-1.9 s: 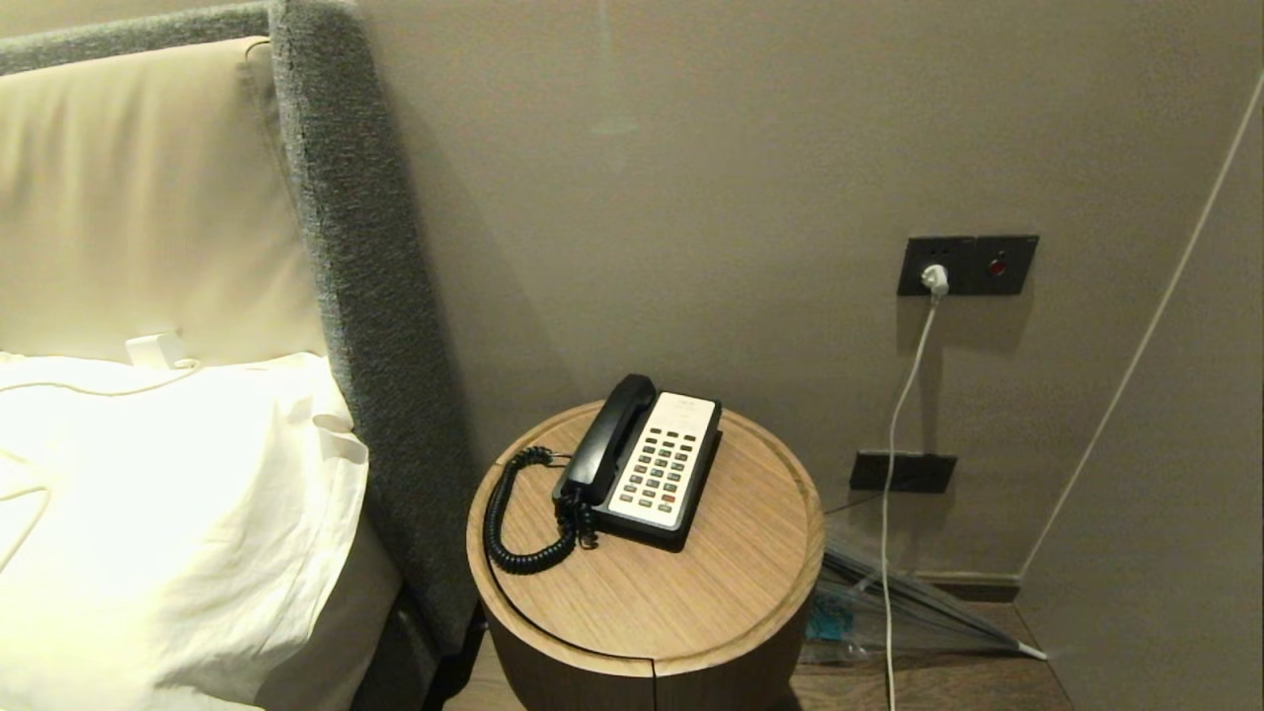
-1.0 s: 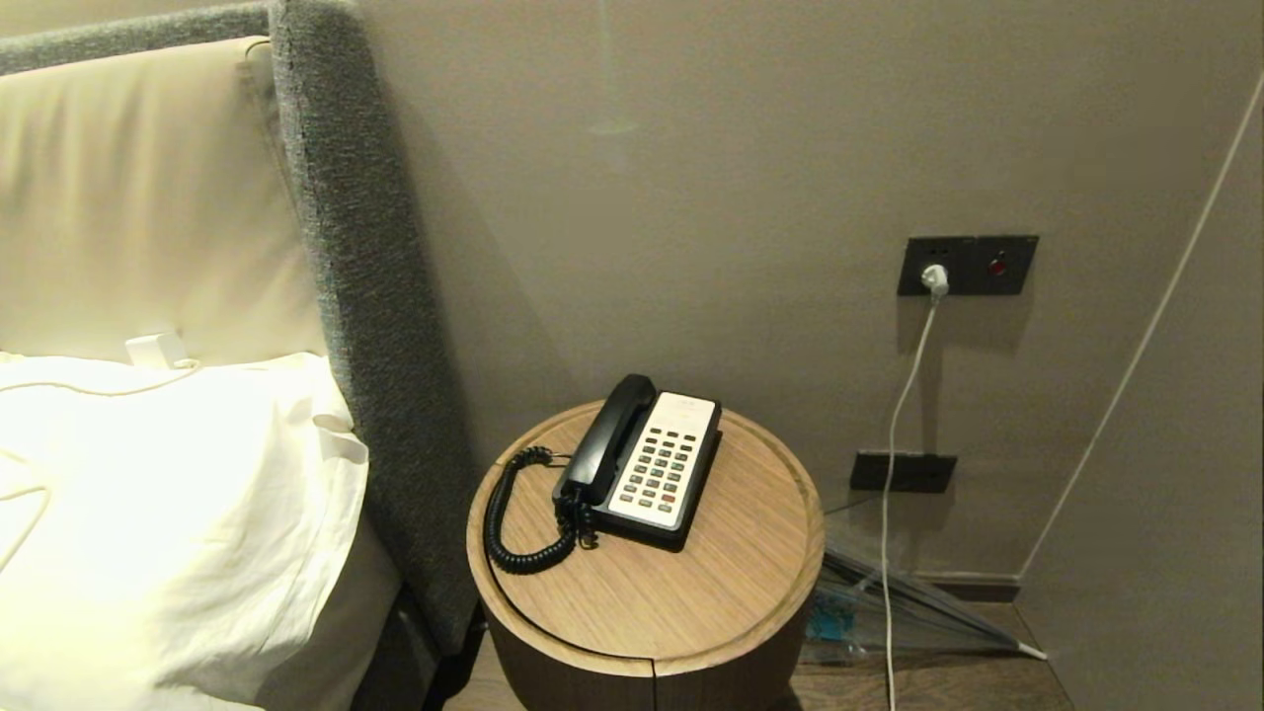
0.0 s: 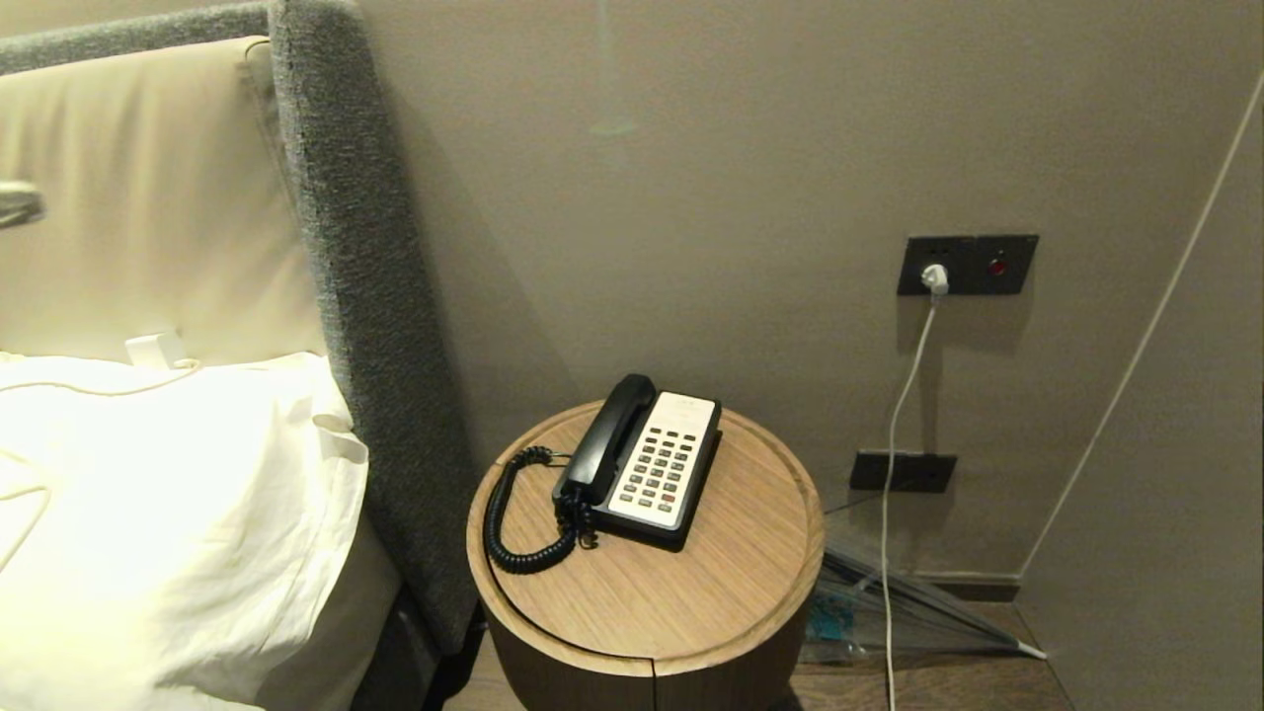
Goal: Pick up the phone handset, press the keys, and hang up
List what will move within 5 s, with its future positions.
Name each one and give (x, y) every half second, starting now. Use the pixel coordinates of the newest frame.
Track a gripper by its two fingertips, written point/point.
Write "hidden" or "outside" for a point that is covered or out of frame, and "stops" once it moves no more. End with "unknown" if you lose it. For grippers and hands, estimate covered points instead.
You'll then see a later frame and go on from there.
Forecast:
black phone handset: (604, 440) (604, 440) (604, 440) (604, 440) (604, 440) (604, 440) (604, 440) (604, 440) (600, 437) (587, 393) (494, 349)
robot's left gripper: (45, 206)/(50, 206) (466, 315)/(469, 315) (547, 365)/(550, 366) (552, 389)/(599, 396) (561, 395)/(622, 409) (560, 411)/(626, 428) (560, 414)/(629, 432) (570, 420)/(619, 433) (581, 424)/(607, 430) (574, 387)/(601, 392) (518, 318)/(551, 313)

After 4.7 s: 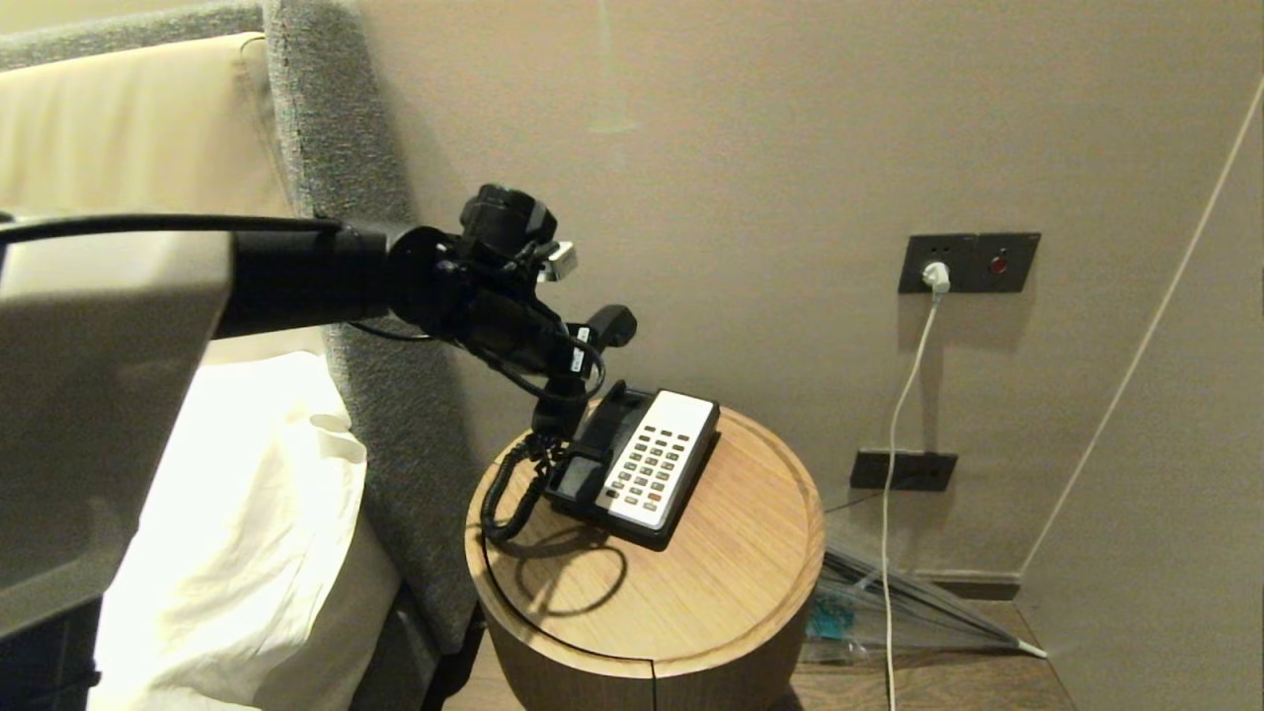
black phone handset: (583, 373) (450, 337) (317, 301) (219, 267) (257, 241) (255, 267) (259, 277) (261, 283) (261, 290) stops
robot's left gripper: (564, 362)/(592, 365) (472, 309)/(507, 300) (255, 317)/(283, 285) (228, 268)/(232, 226) (265, 255)/(254, 210) (266, 284)/(257, 242) (266, 289)/(256, 247) (268, 292)/(259, 250) (269, 302)/(260, 261) (268, 306)/(259, 265) (270, 315)/(262, 275)
robot's right gripper: outside outside outside outside outside outside outside (891, 316)/(893, 316) (734, 337)/(737, 337) (671, 395)/(673, 394) (642, 427)/(644, 427)

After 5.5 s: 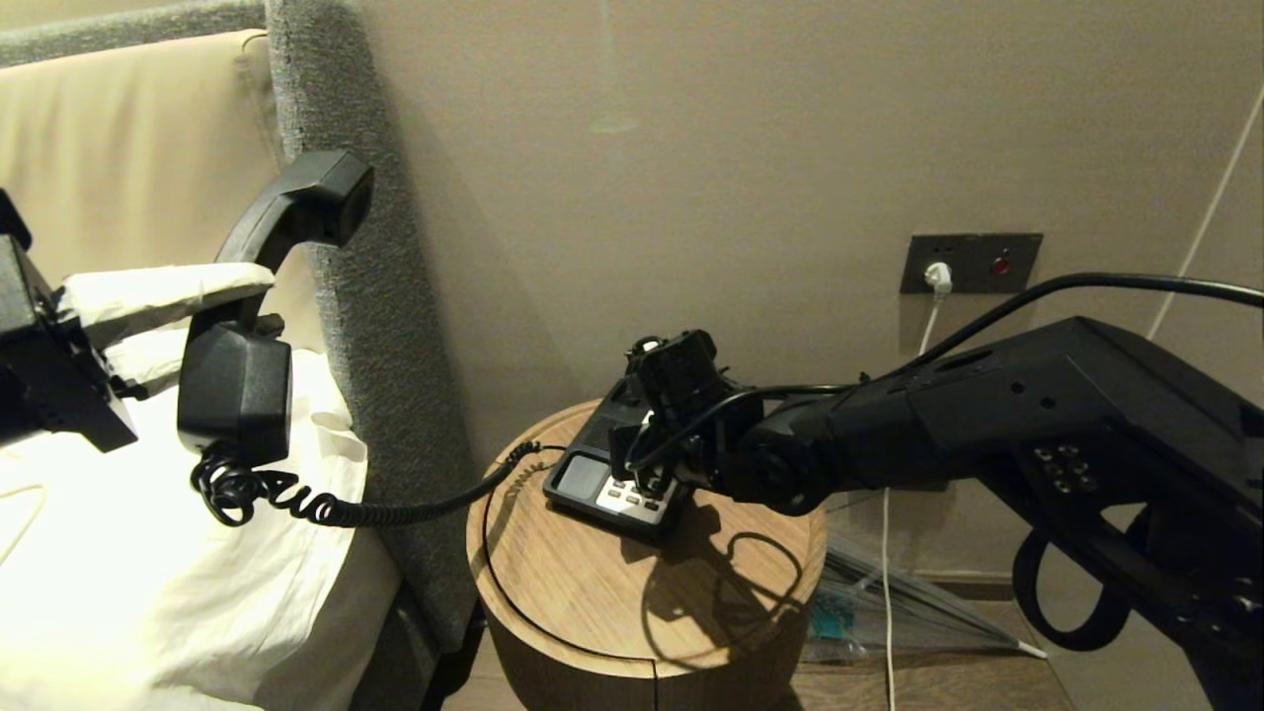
black phone handset: (263, 304) (262, 309) (261, 314) (261, 315) (260, 317) (260, 320) (259, 323) stops
robot's left gripper: (270, 316)/(262, 276) (270, 322)/(262, 282) (268, 321)/(260, 281) (268, 321)/(259, 281) (269, 326)/(260, 286) (269, 331)/(259, 292) stops

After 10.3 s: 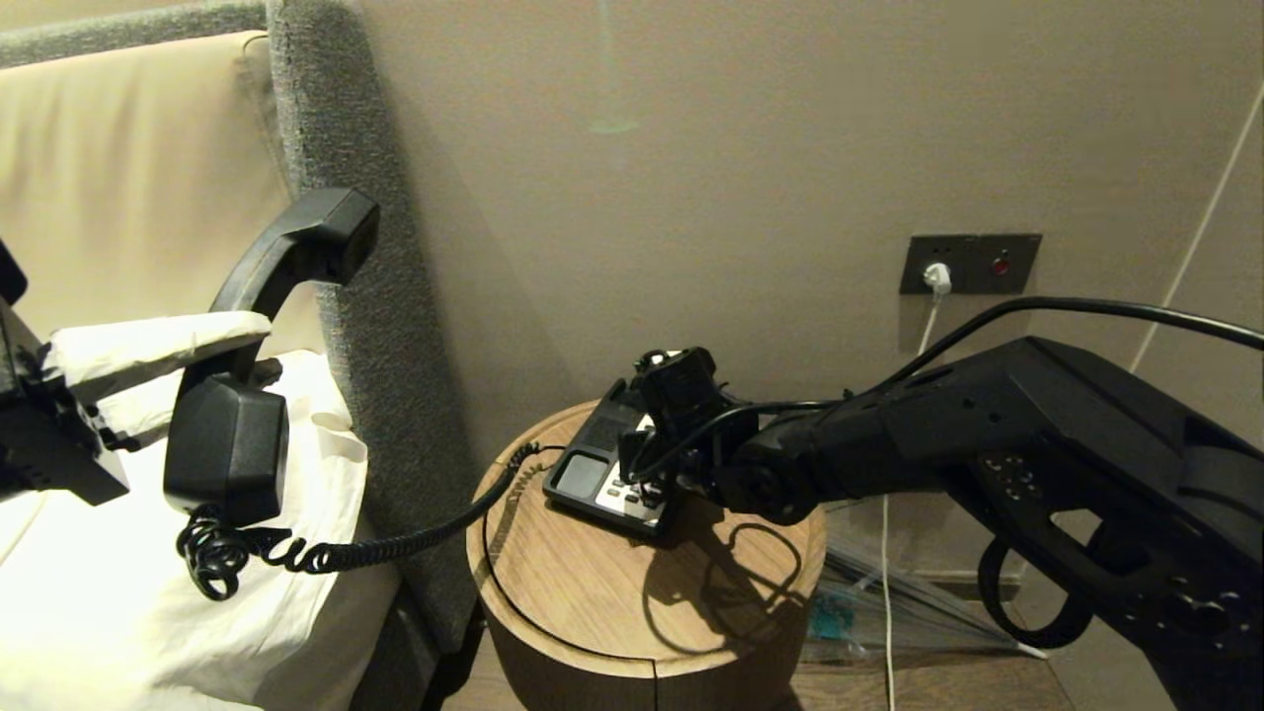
robot's right gripper: (655, 458)/(657, 458) (654, 452)/(656, 452) (655, 432)/(657, 432) (674, 441)/(676, 440) (681, 437)/(683, 437) (684, 438)/(686, 438) (687, 444)/(689, 444) (687, 451)/(689, 451) stops

